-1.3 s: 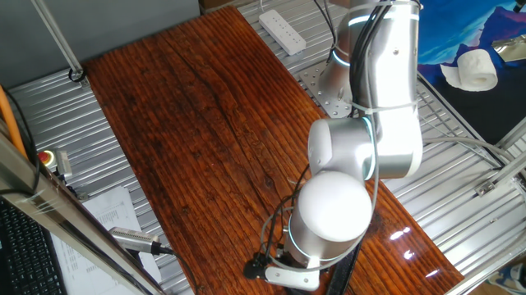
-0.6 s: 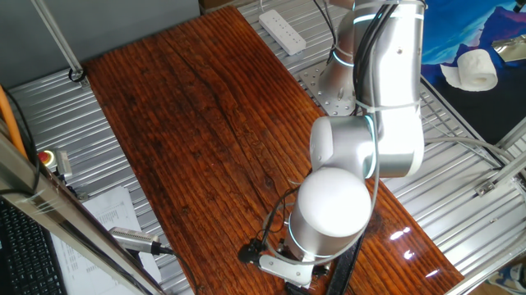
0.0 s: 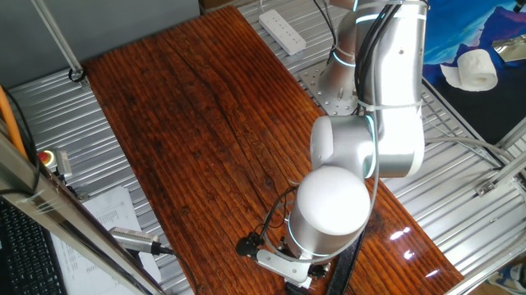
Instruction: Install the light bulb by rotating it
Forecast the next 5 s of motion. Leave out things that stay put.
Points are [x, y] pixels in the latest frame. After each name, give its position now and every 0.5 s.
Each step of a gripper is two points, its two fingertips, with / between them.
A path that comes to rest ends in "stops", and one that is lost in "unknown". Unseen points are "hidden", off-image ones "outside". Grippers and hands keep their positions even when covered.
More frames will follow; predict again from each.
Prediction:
gripper: [305, 270]/[288, 262] [305, 270]/[288, 262] [305, 270]/[289, 261] [304, 271]/[289, 260] [303, 271]/[289, 259] [303, 271]/[289, 259] [306, 274]/[286, 256] [304, 268]/[281, 246] [290, 252]/[276, 235] [277, 238]/[273, 234] [274, 233]/[274, 233]

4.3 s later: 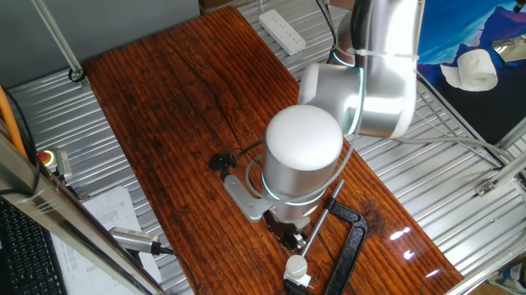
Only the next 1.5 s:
gripper: [284, 243]/[275, 232] [274, 234]/[274, 234] [274, 234]/[274, 234] [273, 230]/[273, 230]

